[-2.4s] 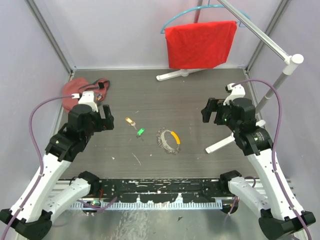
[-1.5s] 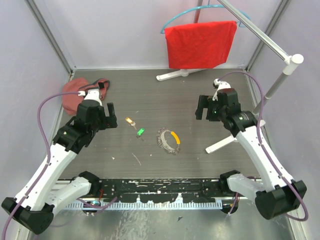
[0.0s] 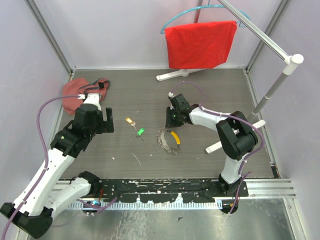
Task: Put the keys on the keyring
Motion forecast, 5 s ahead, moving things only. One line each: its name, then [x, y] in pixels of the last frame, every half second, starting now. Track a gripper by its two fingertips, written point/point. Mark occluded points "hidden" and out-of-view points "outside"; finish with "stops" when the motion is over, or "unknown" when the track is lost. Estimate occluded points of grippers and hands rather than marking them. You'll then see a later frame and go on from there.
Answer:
large metal keyring with yellow grip: [169, 140] [169, 140] [169, 139] [169, 138] [170, 132] [168, 123] [166, 123] [161, 128] [155, 134] [149, 139] [148, 141]
robot's left gripper: [93, 122]/[112, 122] [93, 122]/[112, 122] [94, 122]/[112, 122] [93, 121]/[112, 121] [101, 112]/[118, 113] [115, 105]/[130, 110] [126, 107]/[136, 119] [133, 108]/[138, 120] [139, 114]/[142, 127] [141, 122]/[142, 133] [144, 126]/[145, 132]
robot's right gripper: [167, 127]/[170, 127] [166, 128]/[168, 128] [166, 128]/[166, 128] [167, 123]/[167, 123] [168, 118]/[168, 118] [169, 114]/[169, 114] [167, 112]/[167, 112] [161, 116]/[161, 116] [153, 124]/[153, 124] [148, 128]/[148, 128] [147, 128]/[147, 128]

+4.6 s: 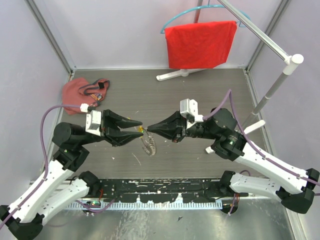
large metal keyring with yellow grip: [147, 140] [149, 141] [149, 141] [148, 134] [150, 131] [149, 132] [149, 135] [149, 131] [147, 137] [143, 150] [143, 146]
robot's left gripper: [142, 124]/[143, 133] [145, 126]/[145, 131] [145, 126]/[146, 132] [145, 122]/[146, 132] [142, 119]/[144, 131] [145, 121]/[146, 128] [147, 123]/[147, 126] [148, 125]/[148, 125] [145, 130]/[145, 130] [140, 140]/[140, 140] [141, 140]/[141, 140]
robot's right gripper: [148, 128]/[148, 128] [147, 128]/[147, 128] [147, 127]/[147, 127] [147, 125]/[147, 125] [149, 124]/[149, 124] [149, 123]/[149, 123] [149, 123]/[149, 123] [149, 124]/[149, 124] [150, 133]/[152, 121] [157, 140]/[158, 124] [151, 137]/[152, 124]

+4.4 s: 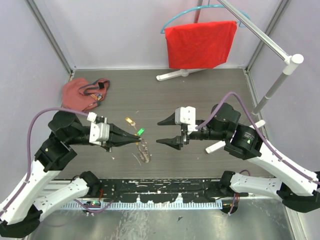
large metal keyring with yellow grip: [143, 150] [143, 146] [143, 142] [142, 139] [144, 141] [145, 139] [143, 136] [140, 136] [143, 139] [143, 141] [140, 146]
robot's left gripper: [141, 139]/[141, 139] [141, 140]/[141, 140] [140, 136]/[140, 136] [140, 133]/[140, 133] [141, 134]/[141, 134] [141, 132]/[141, 132] [141, 133]/[141, 133] [140, 128]/[140, 134] [141, 133]/[141, 141] [137, 137]/[138, 142] [136, 133]/[137, 138]
robot's right gripper: [156, 140]/[157, 124] [152, 138]/[153, 124] [148, 133]/[148, 125] [143, 133]/[143, 126] [143, 133]/[143, 127] [144, 135]/[144, 130] [141, 134]/[141, 131] [140, 133]/[140, 133] [144, 135]/[144, 135] [143, 137]/[143, 137] [140, 139]/[140, 139]

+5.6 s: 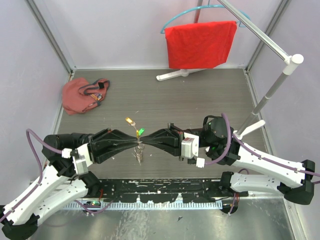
large metal keyring with yellow grip: [139, 148] [141, 147] [142, 148] [143, 149] [142, 150] [142, 136] [136, 142] [136, 145] [135, 144] [135, 144] [138, 143]
robot's left gripper: [138, 140]/[138, 144] [139, 141]/[139, 143] [139, 142]/[139, 142] [141, 141]/[141, 141] [143, 141]/[143, 141] [145, 134]/[145, 134] [140, 135]/[140, 135] [140, 136]/[140, 136] [139, 137]/[139, 137] [139, 137]/[139, 137] [133, 130]/[134, 142]
robot's right gripper: [140, 140]/[140, 140] [140, 140]/[140, 140] [139, 140]/[139, 139] [142, 140]/[141, 131] [152, 139]/[151, 131] [149, 135]/[149, 128] [147, 136]/[147, 129] [140, 137]/[141, 131] [140, 139]/[140, 133] [140, 138]/[140, 137] [141, 138]/[141, 138]

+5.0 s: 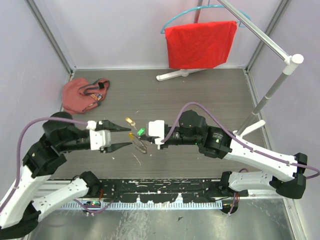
large metal keyring with yellow grip: [138, 143] [129, 141] [129, 140] [130, 139] [129, 136] [135, 135] [143, 146] [148, 148] stops
robot's left gripper: [132, 130]/[133, 142] [126, 134]/[128, 141] [131, 133]/[132, 139] [134, 133]/[135, 140] [123, 130]/[125, 140] [123, 124]/[127, 137] [138, 131]/[138, 147] [142, 131]/[142, 147] [147, 136]/[145, 150] [150, 142]/[149, 144] [149, 145]/[149, 145]
robot's right gripper: [140, 137]/[140, 137] [133, 134]/[133, 134] [130, 136]/[130, 136] [130, 136]/[130, 136] [130, 130]/[130, 130] [135, 131]/[135, 131] [148, 137]/[148, 137] [154, 143]/[154, 143] [155, 144]/[155, 144] stops

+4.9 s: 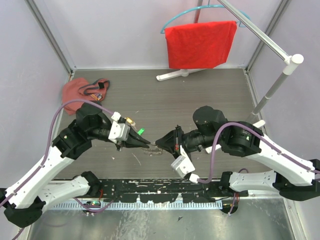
large metal keyring with yellow grip: [150, 149] [150, 149] [150, 151] [149, 154] [148, 157] [147, 154] [144, 154] [149, 143] [146, 141] [145, 145] [138, 147]
robot's left gripper: [150, 145]/[150, 145] [149, 145]/[149, 145] [149, 147]/[149, 147] [149, 149]/[149, 149] [148, 151]/[148, 151] [149, 146]/[147, 152] [144, 133]/[142, 148] [139, 132]/[140, 139] [139, 134]/[139, 142] [141, 135]/[141, 141] [142, 138]/[142, 141]
robot's right gripper: [156, 144]/[156, 144] [156, 141]/[156, 141] [157, 146]/[157, 146] [156, 149]/[156, 149] [154, 153]/[154, 153] [149, 155]/[149, 155] [144, 145]/[144, 145] [144, 139]/[144, 139] stops

